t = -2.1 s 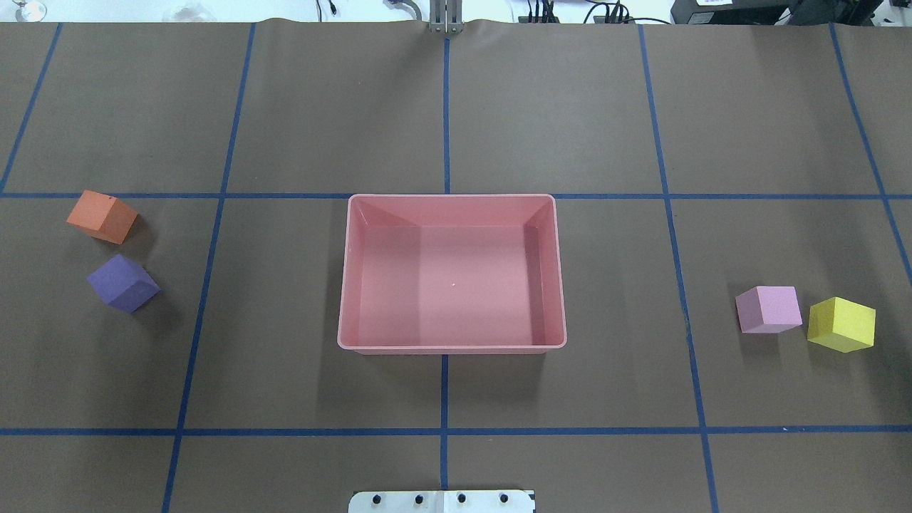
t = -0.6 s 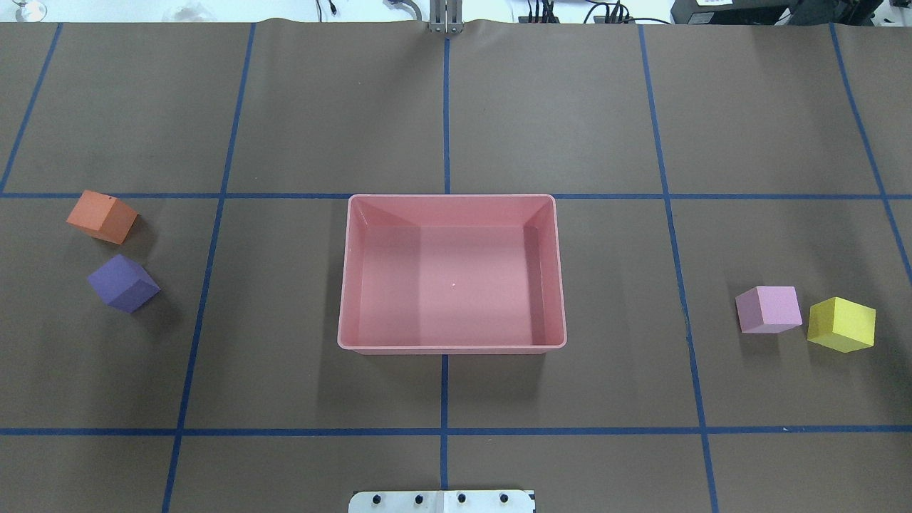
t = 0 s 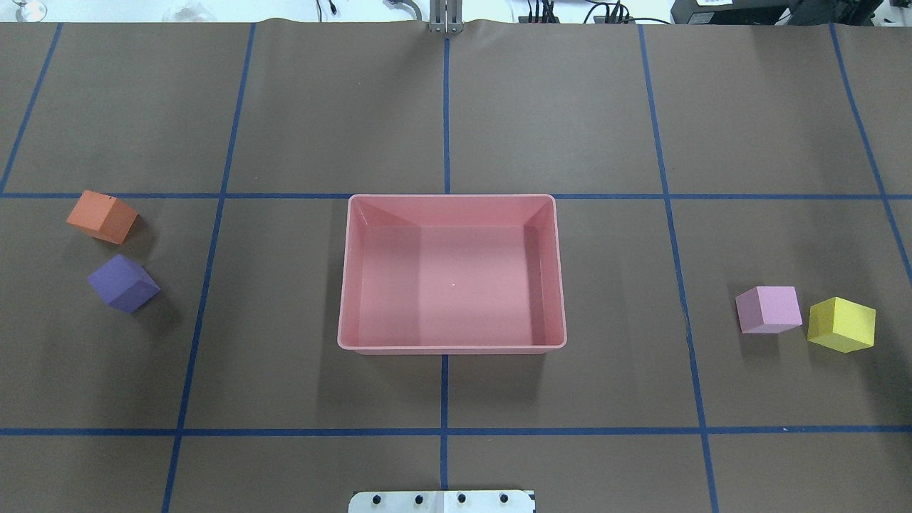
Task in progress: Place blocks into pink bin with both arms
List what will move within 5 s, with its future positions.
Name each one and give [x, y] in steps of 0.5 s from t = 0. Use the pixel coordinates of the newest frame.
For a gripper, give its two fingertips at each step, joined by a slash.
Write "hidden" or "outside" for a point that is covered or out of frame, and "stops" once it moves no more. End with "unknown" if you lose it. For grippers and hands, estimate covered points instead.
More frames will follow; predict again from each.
yellow block: [841, 325] [841, 325] [841, 325] [841, 325] [841, 325] [842, 325] [835, 293] [777, 246] [672, 228] [570, 249] [511, 285]
robot's left gripper: outside outside outside outside outside outside outside [0, 223]/[44, 234] [38, 236]/[73, 258] [62, 243]/[92, 272] [86, 250]/[111, 287]
robot's right gripper: outside [889, 259]/outside [848, 287]/[900, 295] [834, 306]/[887, 317] [827, 317]/[876, 326] [828, 321]/[867, 327] [825, 286]/[858, 292] [778, 211]/[812, 221] [633, 216]/[668, 233] [522, 247]/[557, 265] [496, 273]/[531, 289]

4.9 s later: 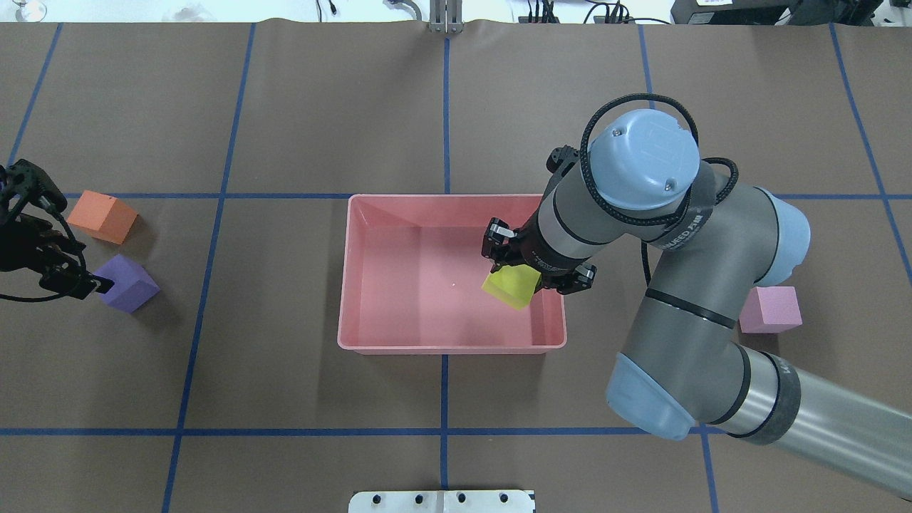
yellow block: [512, 284] [504, 299] stops
purple block: [124, 284] [124, 284] [124, 284] [126, 283] [181, 262] [286, 243] [403, 275] [425, 294] [448, 317] stops
robot's left gripper: [84, 250]/[110, 286] [95, 256]/[121, 294] [103, 261]/[128, 299] [109, 265]/[130, 295] [144, 264]/[162, 280] [265, 233]/[291, 236] [396, 273]/[428, 275] [403, 285]/[437, 287] [395, 289]/[451, 295] stops
robot's right gripper: [497, 271]/[532, 287] [487, 271]/[542, 296] [520, 256]/[576, 281] [609, 235]/[666, 254] [718, 239]/[778, 247] [804, 279]/[859, 277] [801, 283]/[851, 282] [745, 284]/[794, 287] [742, 290]/[791, 292] [744, 287]/[794, 288] [750, 303]/[801, 303]

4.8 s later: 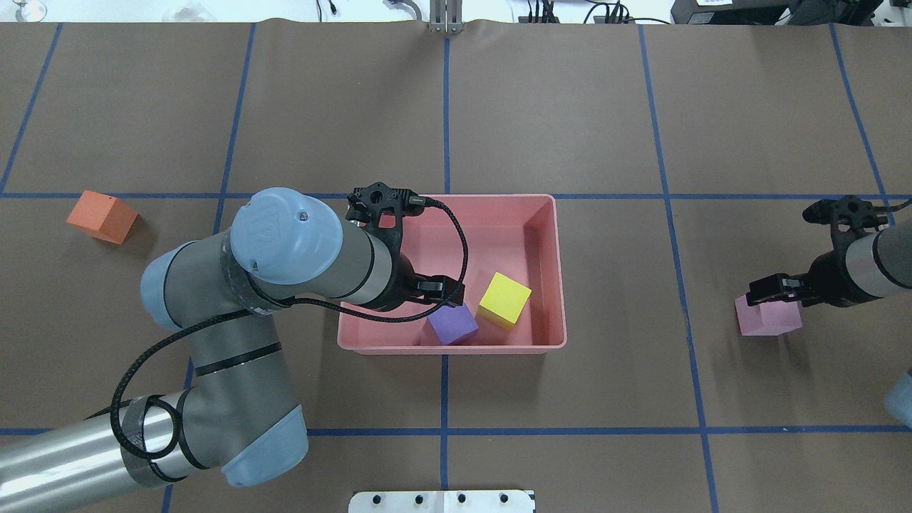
pink block: [768, 312] [768, 312] [759, 299] [711, 268] [626, 237] [535, 247] [481, 254] [467, 256] [455, 250] [447, 240] [446, 239]
robot's left gripper: [397, 293]/[453, 300] [398, 297]/[454, 303] [381, 283]/[438, 287] [273, 258]/[327, 273] [171, 196]/[220, 220] [97, 154]/[142, 180] [69, 158]/[110, 183] [58, 179]/[103, 196] [65, 188]/[109, 204] [78, 204]/[122, 219] [82, 206]/[124, 221]
robot's right gripper: [750, 298]/[800, 298] [748, 307]/[797, 306] [751, 306]/[782, 306] [705, 256]/[737, 259] [594, 225]/[627, 235] [501, 237]/[535, 247] [459, 242]/[494, 252] [450, 240]/[484, 250] [439, 234]/[491, 248] [453, 226]/[508, 241] [510, 213]/[565, 228]

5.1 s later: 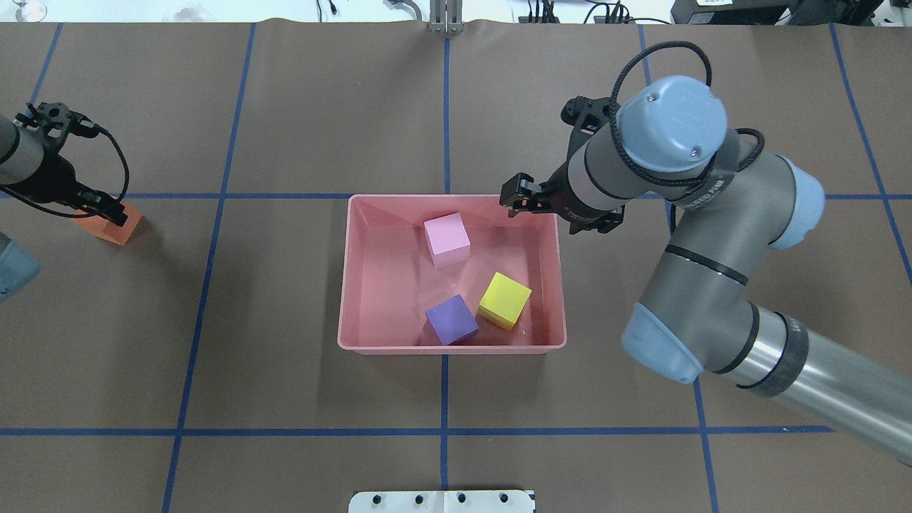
orange block: [108, 219] [180, 190] [300, 225] [389, 254] [419, 261] stops
robot's left gripper: [88, 205]/[126, 219] [164, 183]/[192, 185] [325, 230]/[356, 223] [351, 252]/[397, 245] [259, 233]/[310, 230] [39, 230]/[89, 243] outside outside outside outside outside
robot's right gripper: [523, 211]/[579, 225] [654, 204]/[711, 210] [756, 207]/[814, 204] [771, 210]/[829, 206] [813, 205]/[873, 202] [909, 216]/outside outside outside outside outside outside

